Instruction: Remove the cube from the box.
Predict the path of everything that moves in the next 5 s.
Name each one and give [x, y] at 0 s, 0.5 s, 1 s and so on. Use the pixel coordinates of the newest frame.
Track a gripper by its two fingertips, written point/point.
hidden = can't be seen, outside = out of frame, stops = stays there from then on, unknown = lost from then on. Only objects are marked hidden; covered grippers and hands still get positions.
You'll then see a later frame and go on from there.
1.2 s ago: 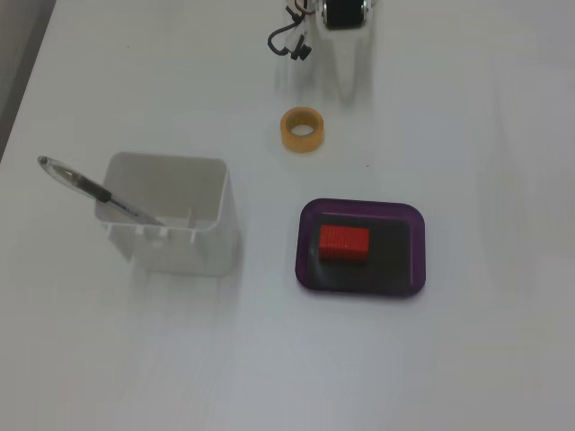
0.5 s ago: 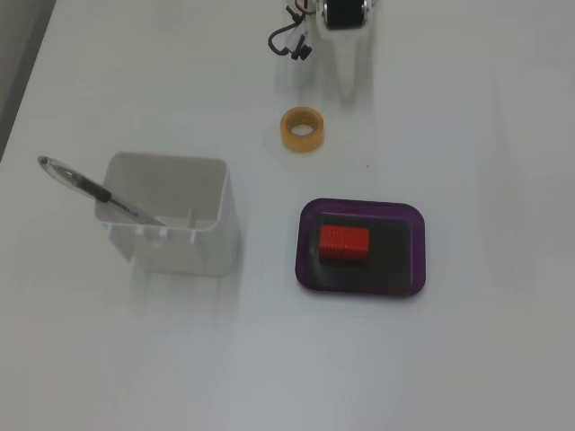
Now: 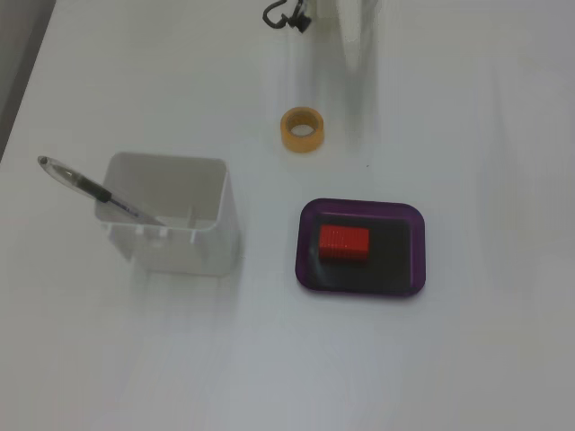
red block: [344, 243] [344, 243] [344, 243] [344, 243] [346, 238] [353, 206] [363, 167] [372, 129] [362, 136] [352, 143] [352, 144]
gripper: [352, 58]/[352, 58] [369, 88]/[370, 91] [387, 186]/[390, 214] [342, 231]/[338, 263] [342, 239]/[340, 251] [347, 230]/[346, 236] [392, 121]/[393, 126] [372, 135]/[372, 140] [348, 142]/[348, 146] [348, 137]/[349, 151] [361, 91]/[360, 98]

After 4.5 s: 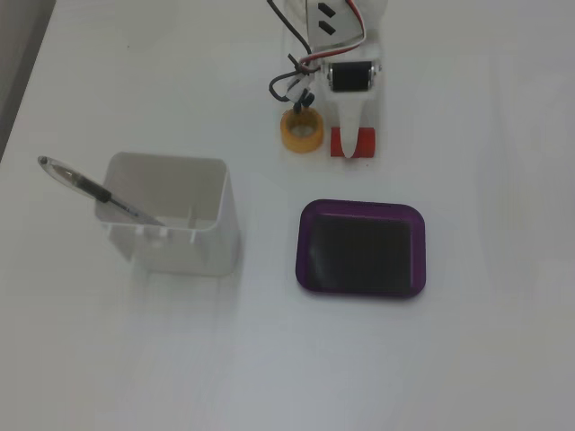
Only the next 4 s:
gripper: [348, 137]/[349, 151] [361, 91]/[360, 98] [348, 73]/[346, 76] [345, 96]/[343, 103] [345, 94]/[345, 94] stops

